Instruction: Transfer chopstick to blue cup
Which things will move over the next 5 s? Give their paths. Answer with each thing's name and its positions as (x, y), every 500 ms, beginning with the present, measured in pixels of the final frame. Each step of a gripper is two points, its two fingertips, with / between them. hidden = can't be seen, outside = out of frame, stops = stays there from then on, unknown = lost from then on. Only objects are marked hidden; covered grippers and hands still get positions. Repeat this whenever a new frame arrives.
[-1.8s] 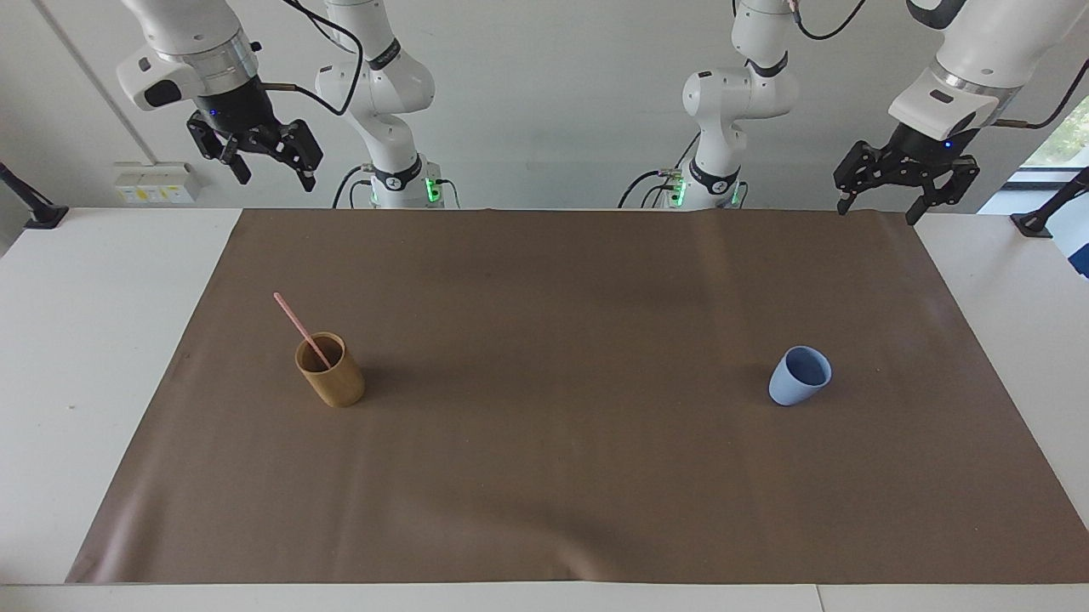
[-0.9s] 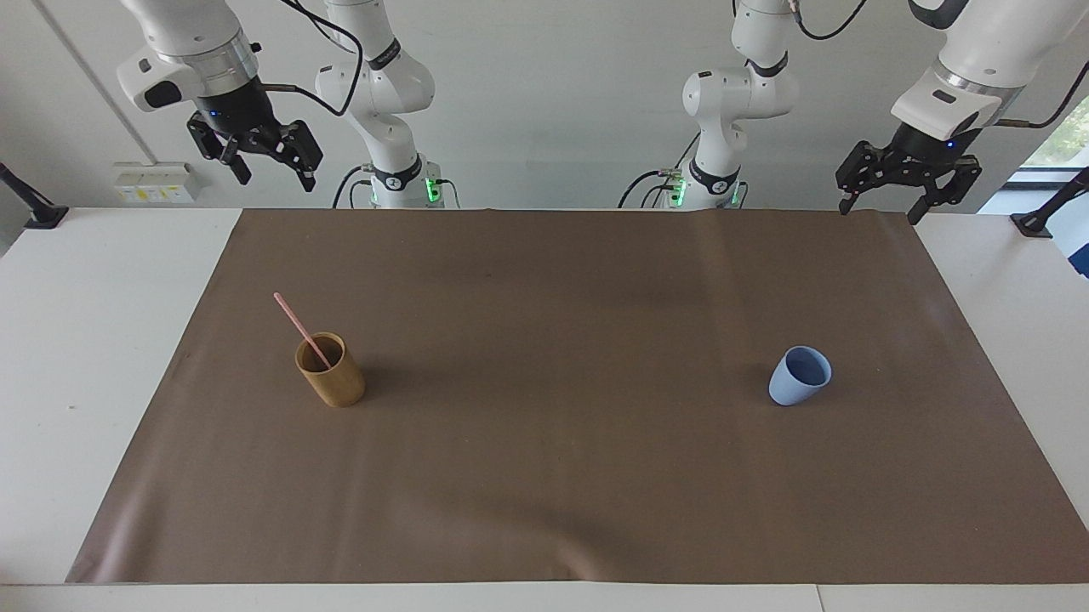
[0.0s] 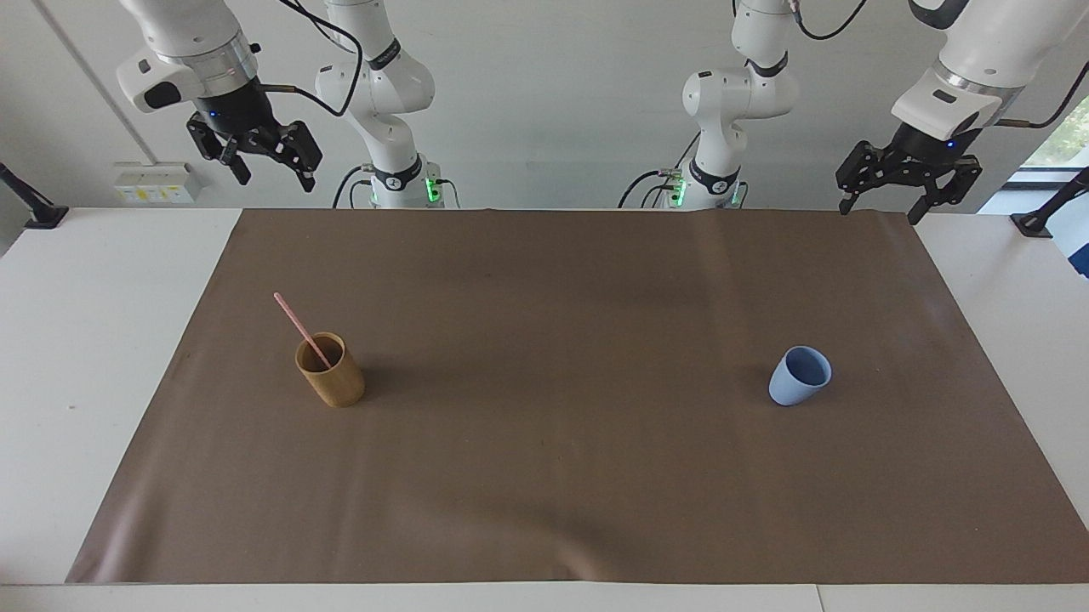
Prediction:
blue cup: (800, 376) (800, 376) (800, 376) (800, 376) (800, 376) (800, 376) (796, 372) (690, 361) (603, 334) (570, 326) (571, 327)
robot's left gripper: (848, 210)/(912, 219) (848, 210)/(912, 219) (845, 240)/(909, 249) (830, 322)/(887, 329) (811, 369)/(862, 374) (805, 377)/(840, 378) (816, 378)/(819, 378) (710, 365)/(712, 366) (617, 336)/(620, 336) (586, 327)/(589, 327) (568, 325)/(606, 325)

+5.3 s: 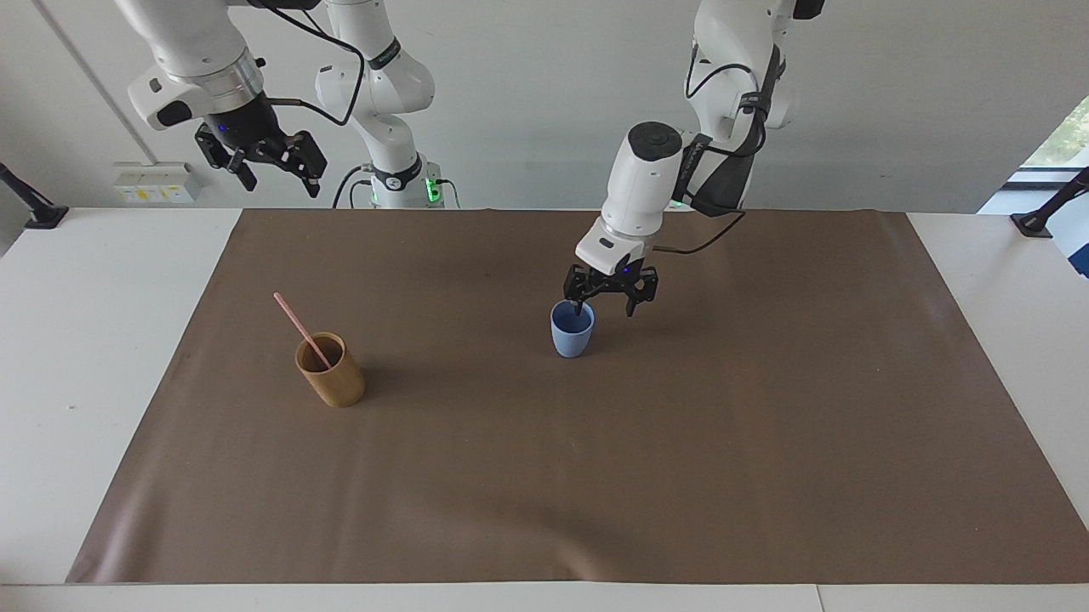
pink chopstick: (311, 343) (311, 343) (311, 343) (311, 343) (313, 343) (314, 343) (314, 335) (306, 313) (299, 269) (360, 254) (448, 233)
robot's left gripper: (580, 313)/(628, 313) (719, 283)/(773, 288) (821, 238)/(884, 246) (831, 214)/(895, 222) (826, 207)/(888, 215) stops
robot's right gripper: (255, 187)/(314, 192) (254, 229)/(315, 213) (258, 286)/(306, 257) (277, 324)/(320, 292) (280, 324)/(307, 302) (285, 314)/(299, 302) (286, 307)/(291, 304) (272, 279)/(276, 276) (256, 229)/(261, 226) (328, 211)/(333, 208) (423, 187)/(428, 185)

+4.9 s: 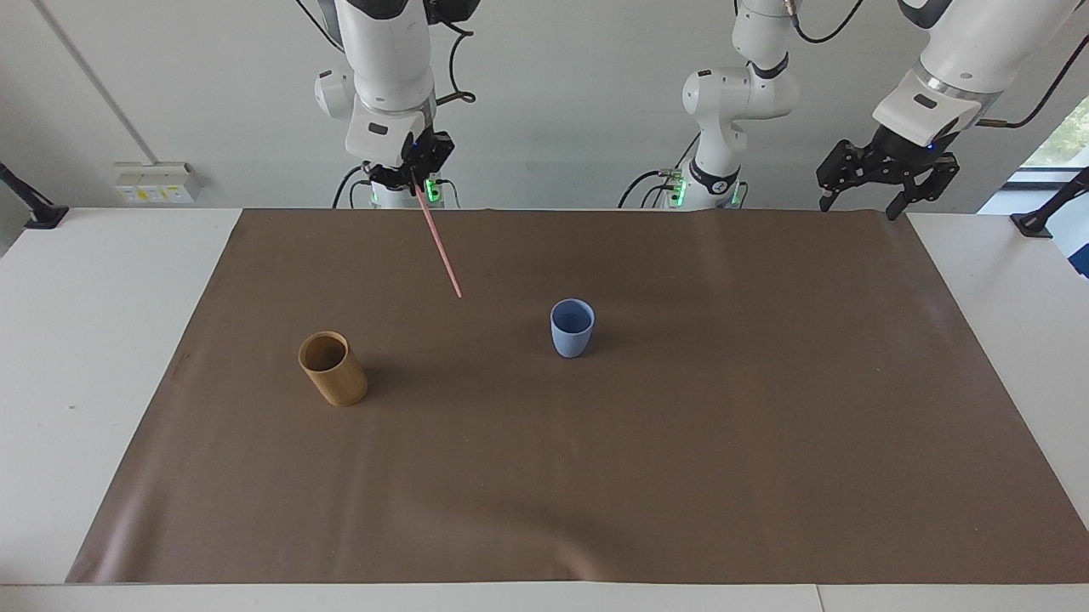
pink chopstick: (436, 236) (516, 218) (555, 247) (560, 265) (570, 273) (570, 296) (562, 303) (556, 291) (568, 292) (587, 303) (589, 303)
robot's right gripper: (411, 191)/(416, 189) (505, 167)/(510, 167) (555, 195)/(559, 196) (566, 216)/(571, 218) (576, 224)/(580, 226) (580, 248)/(583, 250) (566, 244)/(594, 264) (557, 231)/(593, 255) (573, 239)/(610, 258) (593, 248)/(603, 252) (544, 226)/(582, 235)

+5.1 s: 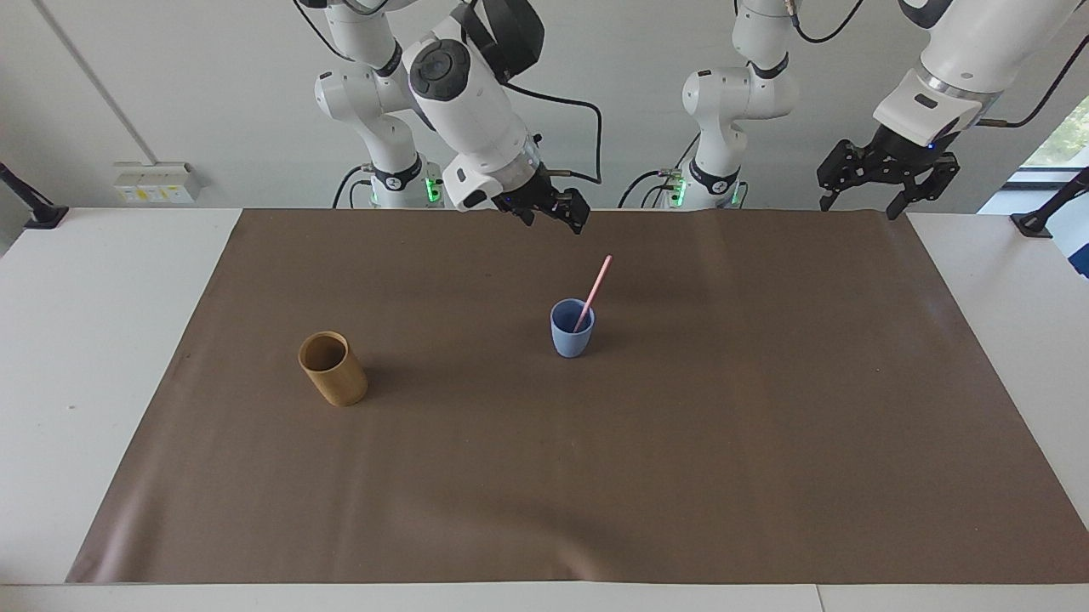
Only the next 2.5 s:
robot's right gripper: (534, 222)/(577, 229) (425, 224)/(481, 223) (361, 225)/(419, 230) (265, 201)/(324, 207) (249, 186)/(309, 191) (239, 178)/(302, 182)

